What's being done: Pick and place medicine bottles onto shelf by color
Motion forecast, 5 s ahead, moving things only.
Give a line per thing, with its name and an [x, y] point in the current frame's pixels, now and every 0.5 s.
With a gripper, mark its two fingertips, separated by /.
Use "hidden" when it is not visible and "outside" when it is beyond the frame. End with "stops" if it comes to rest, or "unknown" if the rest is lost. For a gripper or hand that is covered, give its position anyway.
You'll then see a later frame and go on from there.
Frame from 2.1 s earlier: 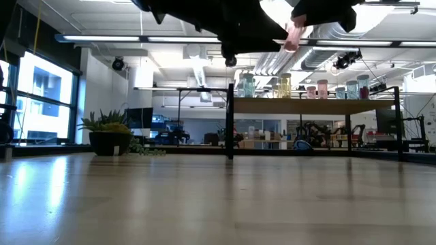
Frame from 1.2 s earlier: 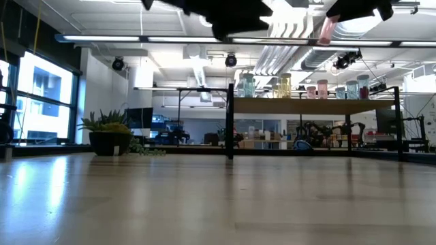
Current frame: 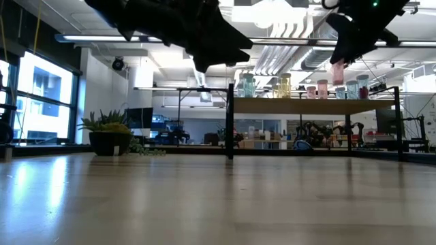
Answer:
pink translucent medicine bottle: [338, 71] [333, 80] [329, 86] stops
robot's left gripper: [249, 57]/[252, 47] [250, 56]/[252, 45] [250, 57]/[253, 46] [250, 57]/[253, 46] [249, 58]/[252, 47] [246, 47]/[249, 35] [214, 21]/[214, 7] [176, 33]/[173, 20] [155, 53]/[151, 41] [145, 69]/[141, 60] [141, 65]/[137, 58]
robot's right gripper: [332, 63]/[338, 64] [325, 75]/[331, 76] [321, 81]/[328, 81] [321, 81]/[330, 81] [323, 74]/[332, 75] [322, 60]/[330, 63] [314, 35]/[319, 39] [308, 52]/[309, 59] [316, 73]/[315, 78] [325, 55]/[323, 62] [339, 51]/[336, 58]

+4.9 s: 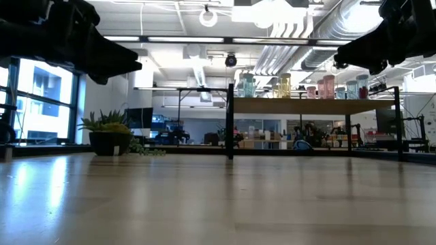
robot's left gripper: [142, 66]/[138, 58] [136, 63]/[131, 55] [132, 64]/[127, 55] [132, 65]/[127, 57] [132, 66]/[127, 58] [132, 66]/[126, 58] [128, 45]/[122, 34] [123, 30]/[116, 16] [117, 18]/[110, 2] [113, 12]/outside [111, 9]/outside
robot's right gripper: [336, 52]/[333, 58] [347, 51]/[344, 58] [348, 69]/[344, 75] stops

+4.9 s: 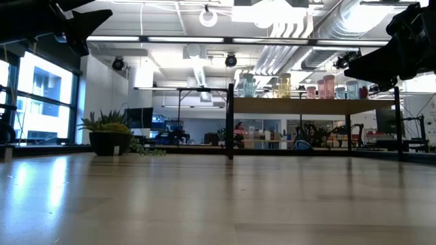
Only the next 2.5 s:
robot's left gripper: [112, 10]/outside outside stops

